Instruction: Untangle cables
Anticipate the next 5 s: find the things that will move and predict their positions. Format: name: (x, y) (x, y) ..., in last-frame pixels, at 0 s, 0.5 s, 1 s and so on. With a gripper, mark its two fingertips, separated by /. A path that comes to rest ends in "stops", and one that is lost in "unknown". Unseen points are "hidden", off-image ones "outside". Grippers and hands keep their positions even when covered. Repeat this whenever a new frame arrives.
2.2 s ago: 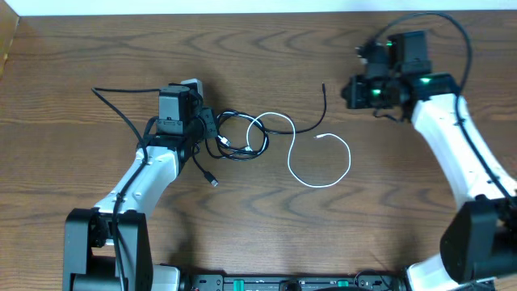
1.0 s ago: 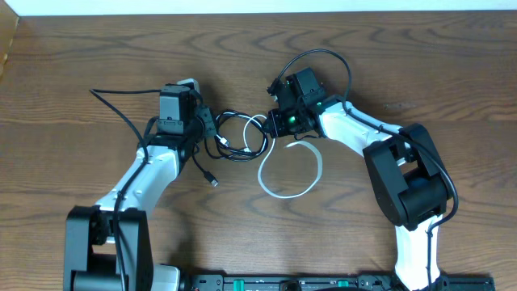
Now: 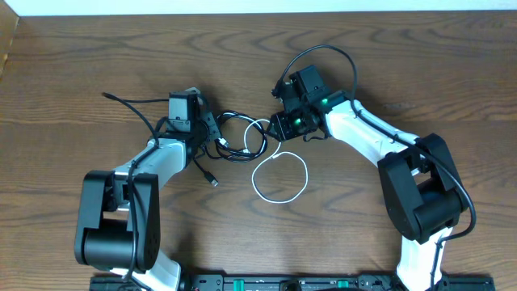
white cable: (265, 158) (264, 158) (248, 169) (245, 170) (244, 170) (244, 171) (244, 171) (244, 171) (243, 173) stops
long black cable: (258, 132) (258, 133) (253, 152) (251, 153) (250, 153) (250, 153) (250, 153) (250, 153) (248, 153) stops
black USB cable: (228, 146) (227, 146) (219, 147) (215, 147) (215, 147) (215, 147) (215, 147) (215, 147) (214, 147) (212, 148) (210, 149)
robot's left gripper: (207, 123)/(216, 121) (217, 119)/(218, 119) (221, 118)/(222, 118) (228, 117)/(230, 117) (225, 119)/(226, 118) (219, 119)/(220, 119) (215, 119)/(216, 118) (214, 119)/(216, 118) (211, 128)/(220, 125) stops
robot's right gripper: (268, 133)/(281, 129) (264, 146)/(273, 145) (254, 159)/(254, 159) (245, 152)/(245, 152) (241, 160)/(242, 160) (234, 159)/(243, 151) (256, 119)/(268, 114) (253, 119)/(262, 115) (249, 128)/(258, 124) (245, 129)/(254, 124) (243, 132)/(253, 127)

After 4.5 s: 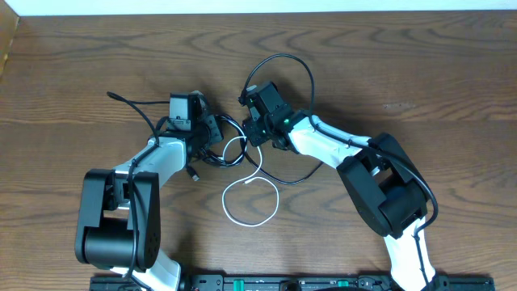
white cable: (242, 174) (241, 175) (240, 176) (240, 176) (240, 173) (241, 170) (249, 165) (262, 161) (275, 156) (280, 155) (276, 158)
long black cable: (246, 154) (245, 154) (244, 155) (245, 154) (254, 150) (263, 146) (279, 143) (301, 141) (322, 139) stops
black USB cable: (212, 148) (210, 149) (209, 150) (208, 150) (209, 149) (211, 148) (224, 146) (244, 144) (265, 141) (272, 141) (269, 144)
robot's left gripper: (210, 128)/(220, 125) (210, 128)/(220, 125) (209, 128)/(221, 125) (209, 128)/(221, 125) (208, 130)/(220, 126) (202, 129)/(214, 125) (197, 128)/(209, 124) (194, 130)/(209, 125) (217, 118)/(234, 114) (271, 123)/(285, 123) (280, 128)/(282, 128)
robot's right gripper: (245, 129)/(254, 124) (243, 132)/(253, 127) (238, 135)/(248, 129) (243, 139)/(252, 133) (257, 141)/(270, 133) (294, 136)/(312, 130) (350, 126)/(371, 123) (380, 126)/(405, 128) (366, 126)/(389, 128) (347, 125)/(372, 124) (347, 127)/(364, 125)

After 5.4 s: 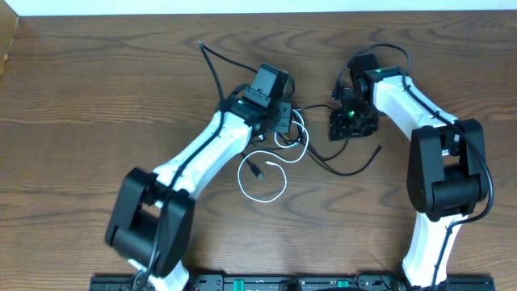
white cable: (275, 154) (273, 161) (270, 167) (271, 171) (273, 171) (274, 170) (273, 168) (274, 167) (270, 167) (267, 166) (267, 164)
long black cable: (317, 137) (313, 144) (309, 151) (311, 157) (314, 160) (314, 160) (313, 159) (311, 156) (306, 156) (302, 154) (302, 149)
black USB cable: (269, 137) (267, 141) (265, 145) (265, 148) (267, 149) (270, 147) (270, 145) (272, 142) (268, 142) (263, 139) (263, 134)
robot's left gripper: (281, 114)/(282, 114) (271, 117)/(272, 117) (276, 120)/(277, 121) (282, 135)/(283, 136) (288, 137)/(289, 138) (292, 131)/(293, 132) (290, 128)/(291, 128) (292, 123)/(293, 124) (293, 122)/(295, 122) (291, 117)/(292, 117) (280, 111)/(282, 111)
robot's right gripper: (332, 138)/(347, 137) (306, 129)/(315, 130) (300, 127)/(308, 126) (303, 129)/(310, 128) (299, 131)/(304, 130) (291, 136)/(295, 134) (303, 129)/(307, 129) (301, 129)/(304, 128) (300, 129)/(303, 128) (286, 137)/(290, 135) (305, 126)/(307, 125)

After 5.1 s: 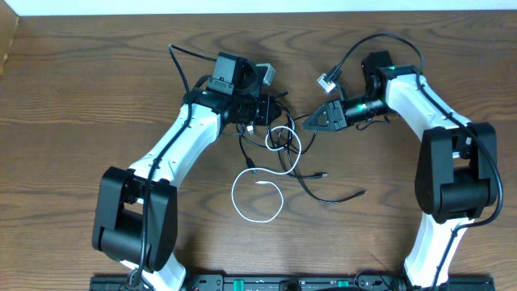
white cable: (267, 163) (269, 164) (272, 165) (275, 167) (278, 168) (281, 164) (282, 161) (278, 163) (281, 165) (287, 167) (291, 168)
long black cable: (302, 149) (305, 150) (310, 152) (314, 154) (317, 155) (329, 147) (335, 138) (322, 133) (326, 137) (335, 142) (339, 145)
black USB cable: (263, 133) (266, 135) (272, 137) (274, 139) (275, 141) (273, 142) (268, 144) (262, 149) (267, 152) (277, 153) (284, 156)
robot's left gripper: (280, 111)/(282, 111) (282, 112)/(283, 112) (291, 116)/(292, 117) (301, 120)/(302, 121) (295, 120)/(296, 121) (283, 128)/(284, 128) (272, 127)/(273, 127) (273, 127)/(274, 127) (284, 131)/(285, 131) (296, 134)/(298, 134) (306, 137)/(308, 138)
robot's right gripper: (306, 125)/(308, 125) (312, 124)/(315, 126) (312, 124)/(318, 128) (305, 128)/(313, 134) (313, 128)/(313, 128) (358, 117)/(358, 117) (419, 130)/(419, 130) (386, 112)/(396, 135) (339, 100)/(345, 117) (319, 107)/(326, 118) (307, 111)/(314, 119)

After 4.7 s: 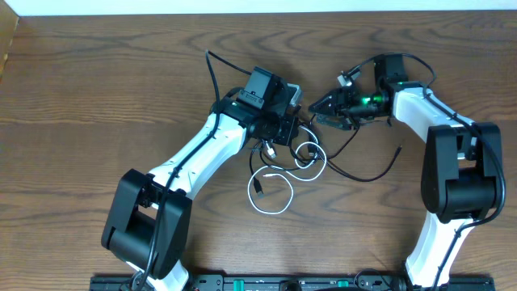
black USB cable: (281, 153) (286, 160) (290, 157) (291, 150) (291, 148) (289, 149) (289, 152) (288, 154) (292, 156) stops
robot's left gripper: (298, 133)/(299, 133) (307, 138)/(309, 138) (302, 138)/(303, 138) (296, 135)/(298, 135) (297, 135)/(299, 135) (296, 134)/(298, 134) (294, 136)/(295, 136) (290, 137)/(292, 137) (288, 142)/(290, 143) (289, 128)/(300, 131) (294, 129)/(306, 129)
robot's right gripper: (310, 109)/(317, 118) (308, 117)/(308, 117) (324, 109)/(324, 109) (336, 103)/(336, 103) (327, 108)/(327, 108) (325, 111)/(326, 113) (328, 103)/(328, 103) (333, 106)/(333, 106) (345, 103)/(345, 103) (328, 108)/(328, 108) (325, 108)/(325, 108)

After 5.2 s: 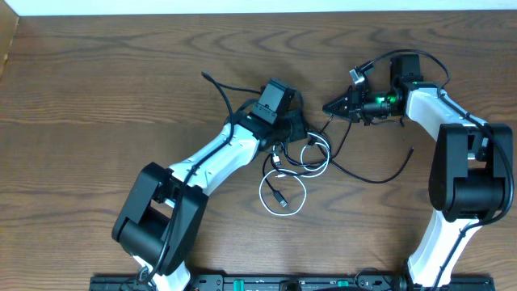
white cable: (296, 169) (296, 171) (296, 171) (287, 178) (282, 182) (280, 182) (285, 170) (285, 167) (282, 167) (279, 166) (275, 165)
long black cable: (343, 147) (343, 147) (342, 148) (330, 158) (323, 162) (324, 162) (326, 156) (323, 158) (323, 158) (317, 153) (311, 148)
black USB cable: (292, 158) (292, 160) (292, 162) (284, 159) (279, 157) (278, 157) (284, 143) (284, 141) (282, 140) (277, 138) (271, 136)
robot's left gripper: (298, 129)/(310, 126) (305, 138)/(321, 131) (301, 139)/(314, 131) (303, 141)/(304, 140) (301, 140)/(302, 139) (298, 139)/(299, 138) (309, 121)/(311, 121) (314, 125)/(316, 125) (305, 124)/(307, 124) (287, 114)/(288, 113) (283, 112)/(284, 110)
robot's right gripper: (325, 108)/(325, 108) (324, 109)/(324, 109) (323, 109)/(323, 109) (322, 109)/(322, 109) (321, 108)/(321, 108) (338, 107)/(338, 107) (332, 110)/(332, 110) (324, 108)/(330, 114) (321, 107)/(332, 118) (309, 114)/(314, 114) (293, 123)/(294, 120)

